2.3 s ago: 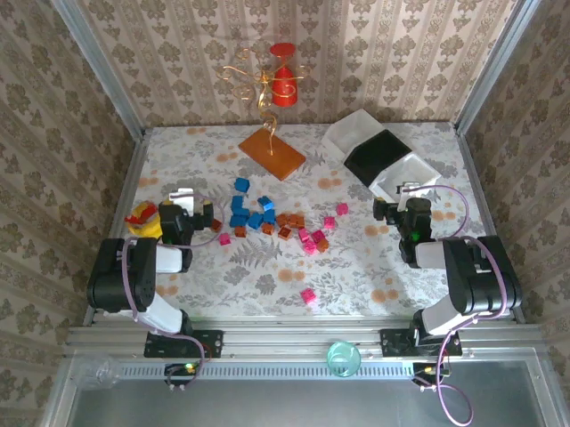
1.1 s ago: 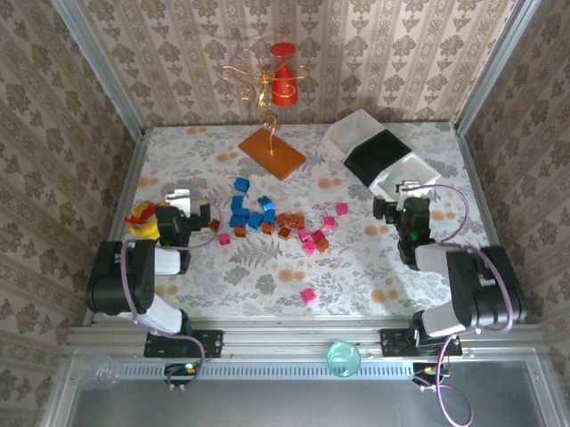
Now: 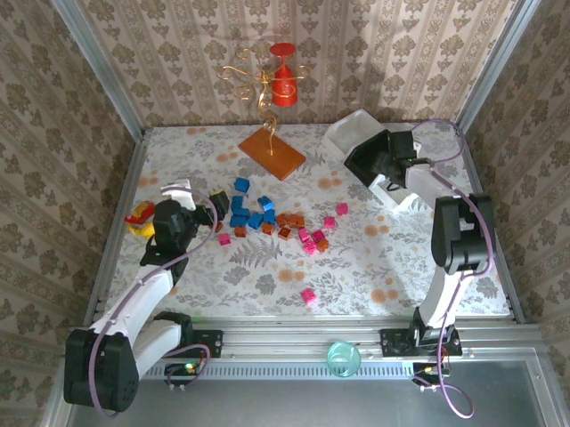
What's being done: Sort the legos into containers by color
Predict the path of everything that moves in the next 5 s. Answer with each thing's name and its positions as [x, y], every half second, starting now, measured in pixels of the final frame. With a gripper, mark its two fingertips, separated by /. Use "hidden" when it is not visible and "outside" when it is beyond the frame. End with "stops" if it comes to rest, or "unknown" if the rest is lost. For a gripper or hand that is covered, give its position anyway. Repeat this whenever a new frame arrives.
white and black three-bin tray: [379, 159] [375, 161] [365, 165] [352, 164] [350, 164] stops
robot's left gripper: [191, 191]/[221, 188] [191, 196]/[221, 193] [193, 205]/[222, 201] [198, 206]/[227, 203] [214, 210]/[243, 210] [270, 205]/[294, 220] [270, 206]/[295, 220] [265, 204]/[291, 216] [245, 205]/[274, 211] [235, 209]/[264, 214] [240, 220]/[267, 226]
robot's right gripper: [381, 161]/[404, 172] [384, 163]/[394, 167] [375, 170]/[383, 171] [356, 165]/[365, 166] [366, 160]/[388, 164] [332, 201]/[353, 198] [331, 204]/[346, 201] [334, 205]/[342, 204] [306, 155]/[314, 155] [295, 143]/[311, 144] [317, 212]/[337, 209]

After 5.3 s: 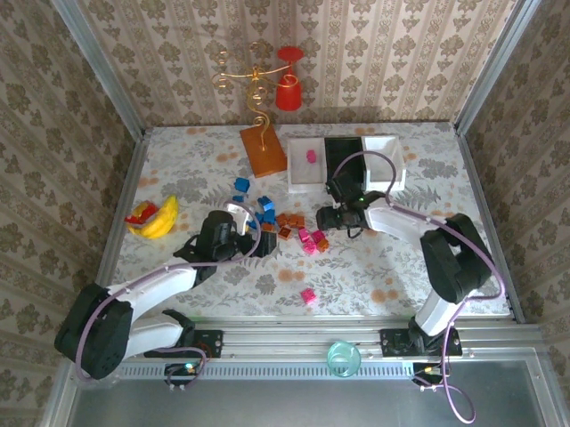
pink lego brick: hidden [329, 222] hidden hidden [298, 161] [298, 161] [298, 161] [298, 161] hidden hidden [298, 161]
robot's left gripper: [250, 225]/[276, 232] [252, 224]/[278, 231] [247, 223]/[274, 229] [238, 221]/[267, 226] [223, 226]/[253, 227] [213, 240]/[238, 236] [221, 233]/[231, 232] [258, 196]/[268, 197] [300, 156]/[311, 158] [286, 162]/[306, 167] [256, 197]/[278, 201]
robot's right gripper: [320, 219]/[339, 217] [318, 218]/[333, 216] [320, 210]/[328, 210] [299, 150]/[309, 150] [305, 164]/[323, 164] [317, 208]/[337, 206] [317, 207]/[337, 205] [328, 206]/[349, 205] [334, 211]/[357, 211] [325, 238]/[343, 234] [315, 251]/[330, 246]

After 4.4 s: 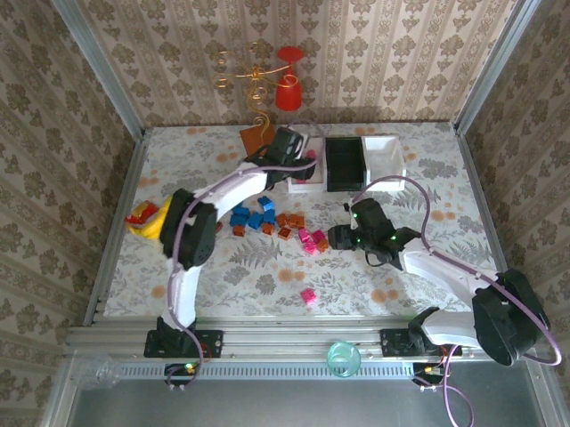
orange-brown lego brick: [322, 245] hidden hidden hidden hidden [335, 161] [335, 161] [335, 161] [335, 161] [335, 161] hidden
orange-brown lego brick: [239, 230] [239, 230] [239, 230] [239, 230] hidden hidden hidden hidden hidden hidden [344, 169]
robot's left gripper: [294, 157]/[312, 162] [259, 194]/[281, 197] [247, 196]/[270, 198] [243, 196]/[266, 199] [234, 200]/[259, 203] [216, 218]/[241, 216] [230, 224]/[248, 223] [239, 225]/[250, 225] [264, 194]/[273, 195] [315, 164]/[324, 166] [341, 148]/[352, 151]
robot's right gripper: [329, 233]/[348, 230] [316, 254]/[332, 249] [317, 243]/[326, 240] [341, 191]/[351, 191] [334, 145]/[347, 148] [320, 184]/[340, 184] [315, 207]/[336, 204] [315, 207]/[336, 204] [330, 203]/[352, 202] [358, 199]/[385, 203] [365, 205]/[392, 209]

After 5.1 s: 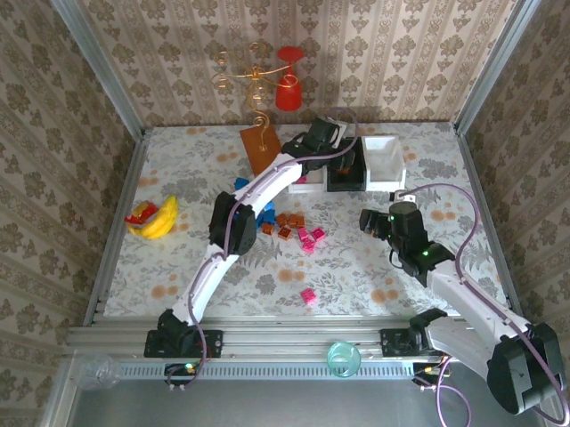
orange-brown lego brick: [344, 169] [350, 160] [352, 158] [352, 158] [352, 158] [352, 158] hidden hidden hidden [352, 158] [352, 158]
blue lego brick: [241, 184] hidden hidden hidden hidden hidden hidden hidden hidden [377, 173] [377, 173]
robot's left gripper: [339, 150]/[353, 154] [278, 167]/[300, 173] [230, 179]/[253, 182] [233, 184]/[251, 187] [240, 179]/[252, 181] [297, 155]/[309, 160] [364, 152]/[374, 159] [375, 149]/[389, 159] [364, 146]/[384, 161] [257, 158]/[283, 163] [201, 211]/[227, 206]
robot's right gripper: [365, 209]/[392, 214] [347, 222]/[372, 222] [333, 216]/[358, 215] [334, 215]/[359, 214] [336, 216]/[361, 215] [376, 196]/[403, 202] [390, 211]/[415, 221] [395, 220]/[420, 231] [392, 222]/[416, 232] [323, 225]/[348, 220] [262, 205]/[282, 198]

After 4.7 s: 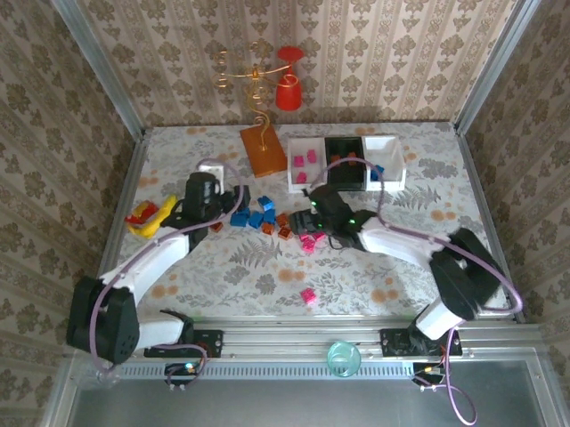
blue lego brick: [265, 203] hidden hidden [357, 154] [374, 162] stops
pink lego brick: [308, 295] [308, 295] [308, 295] [308, 295] [308, 295] [308, 295] [308, 295] hidden hidden hidden [303, 167]
robot's left gripper: [220, 187]/[245, 186] [200, 217]/[226, 212] [201, 223]/[227, 218] [226, 214]/[250, 212] [256, 213]/[280, 216] [252, 214]/[276, 216] [254, 224]/[276, 230] [236, 222]/[260, 224] [235, 223]/[260, 225] [234, 222]/[258, 223] [228, 219]/[253, 220]
robot's right gripper: [291, 217]/[314, 210] [255, 201]/[273, 194] [258, 203]/[266, 200] [328, 163]/[336, 164] [379, 149]/[389, 155] [363, 158]/[380, 165] [307, 240]/[328, 233] [297, 295]/[318, 281] [305, 295]/[314, 289] [306, 221]/[315, 219] [298, 157]/[308, 158]

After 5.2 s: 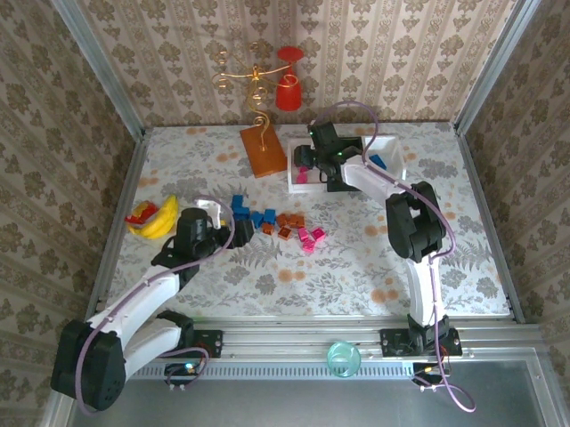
orange-brown lego brick: hidden [215, 226] hidden hidden hidden hidden hidden [352, 170] stops
robot's left gripper: [225, 220]/[250, 220] [208, 231]/[232, 225] [211, 227]/[229, 222] [213, 219]/[224, 217] [250, 190]/[260, 190] [299, 171]/[308, 173] [334, 156]/[342, 159] [343, 144]/[357, 151] [317, 160]/[335, 170] [247, 209]/[267, 213] [239, 207]/[259, 210]
robot's right gripper: [296, 152]/[311, 153] [297, 193]/[319, 189] [302, 205]/[324, 200] [306, 212]/[328, 206] [313, 213]/[338, 206] [337, 204]/[365, 199] [362, 211]/[393, 211] [366, 213]/[399, 215] [358, 220]/[386, 219] [308, 245]/[333, 237] [297, 245]/[322, 241]

